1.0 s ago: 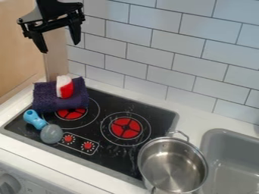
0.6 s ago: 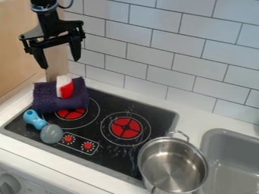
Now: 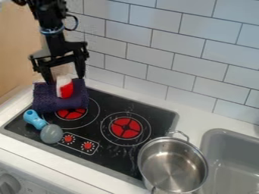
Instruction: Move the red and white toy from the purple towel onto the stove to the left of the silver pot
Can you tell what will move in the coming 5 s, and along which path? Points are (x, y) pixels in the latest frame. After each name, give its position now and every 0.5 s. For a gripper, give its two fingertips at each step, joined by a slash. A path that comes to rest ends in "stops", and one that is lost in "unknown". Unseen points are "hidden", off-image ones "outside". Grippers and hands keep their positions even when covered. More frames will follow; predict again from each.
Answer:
red and white toy: (65, 87) (65, 87) (65, 86) (65, 86) (78, 85) (94, 83) (107, 92) (115, 117) (123, 141) (125, 146) (124, 148)
black robot gripper: (51, 84)/(81, 78) (54, 95)/(81, 90) (55, 96)/(79, 91) (56, 97)/(78, 93) (69, 97)/(91, 91) (84, 96)/(108, 89) (96, 106)/(121, 98) (103, 131)/(128, 125) (110, 157)/(136, 151) (111, 162)/(140, 155) (105, 163)/(144, 154)

